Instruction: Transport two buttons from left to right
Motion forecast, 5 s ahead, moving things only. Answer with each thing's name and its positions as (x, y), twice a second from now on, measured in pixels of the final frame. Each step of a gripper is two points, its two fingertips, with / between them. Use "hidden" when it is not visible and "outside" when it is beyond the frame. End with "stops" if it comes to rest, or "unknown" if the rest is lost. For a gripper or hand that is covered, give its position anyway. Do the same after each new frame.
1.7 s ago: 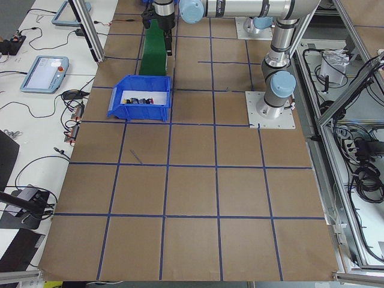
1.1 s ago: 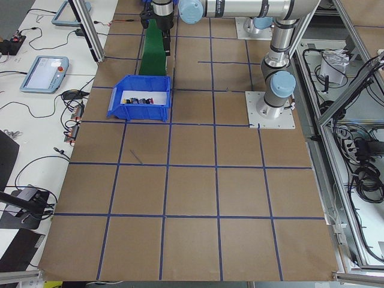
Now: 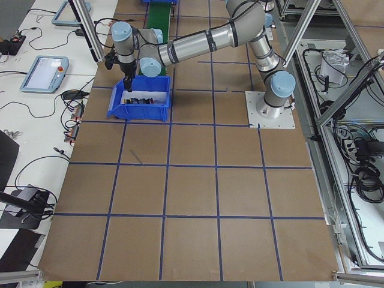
yellow push button: (131, 101) (131, 101) (131, 101) (131, 100) (132, 96) (135, 80) (138, 65) (143, 60) (149, 60) (152, 60) (153, 60)
robot's left gripper: (130, 91)/(133, 78) (129, 101)/(132, 88) (129, 104)/(132, 91) (131, 106)/(133, 94) (131, 102)/(132, 97) (131, 92)/(132, 87) (138, 68)/(139, 64) (146, 57)/(146, 54) (152, 60)/(152, 56) (153, 63)/(153, 59) (147, 65)/(148, 54)

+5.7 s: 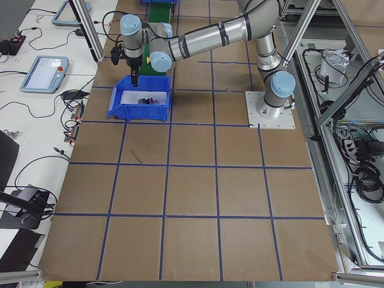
red push button: (146, 101) (146, 101) (146, 101) (146, 101) (146, 101) (146, 101) (145, 99) (144, 94) (144, 87) (146, 74) (148, 66)
robot's left gripper: (136, 87)/(137, 74) (139, 96)/(140, 84) (145, 99)/(145, 90) (146, 103)/(146, 94) (147, 104)/(146, 95) (145, 104)/(145, 95) (146, 106)/(146, 97) (144, 103)/(144, 97) (144, 87)/(144, 82) (149, 65)/(150, 60) (146, 71)/(147, 67)
robot's right gripper: outside outside outside outside outside outside outside outside (178, 1)/outside (169, 17)/(170, 10) (163, 27)/(164, 20)

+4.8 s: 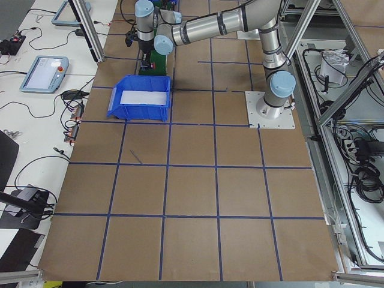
red push button: (148, 66) (147, 67) (147, 69) (147, 69) (148, 67) (148, 65) (148, 64) (149, 62) (149, 60) (149, 59) (149, 57)
robot's left gripper: (147, 69)/(148, 64) (146, 74)/(148, 69) (144, 70)/(147, 59) (149, 66)/(150, 54) (163, 69)/(162, 57) (165, 70)/(163, 57) (165, 71)/(163, 59) (164, 74)/(162, 61) stops
robot's right gripper: (164, 24)/(165, 17) (161, 31)/(162, 24) (159, 36)/(161, 29) (158, 40)/(160, 32) (157, 42)/(159, 35) (158, 42)/(158, 38) (157, 32)/(157, 29) (159, 7)/(159, 5) outside outside outside

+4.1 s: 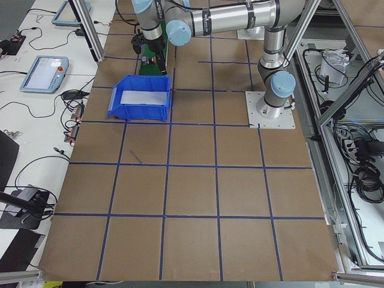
red push button: (149, 60) (149, 58) (149, 57) (149, 55) (150, 54) (150, 52) (150, 51) (150, 49) (150, 48) hidden hidden

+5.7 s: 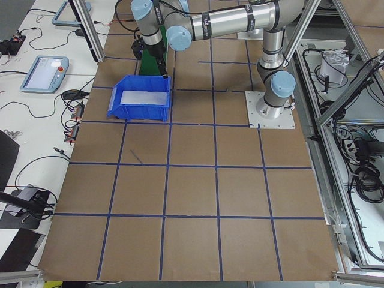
robot's right gripper: (149, 11)/(149, 8) (148, 29)/(149, 25) (147, 36)/(149, 31) (145, 39)/(147, 33) (145, 41)/(147, 36) (144, 34)/(145, 30) (145, 8)/(145, 5) outside outside outside outside

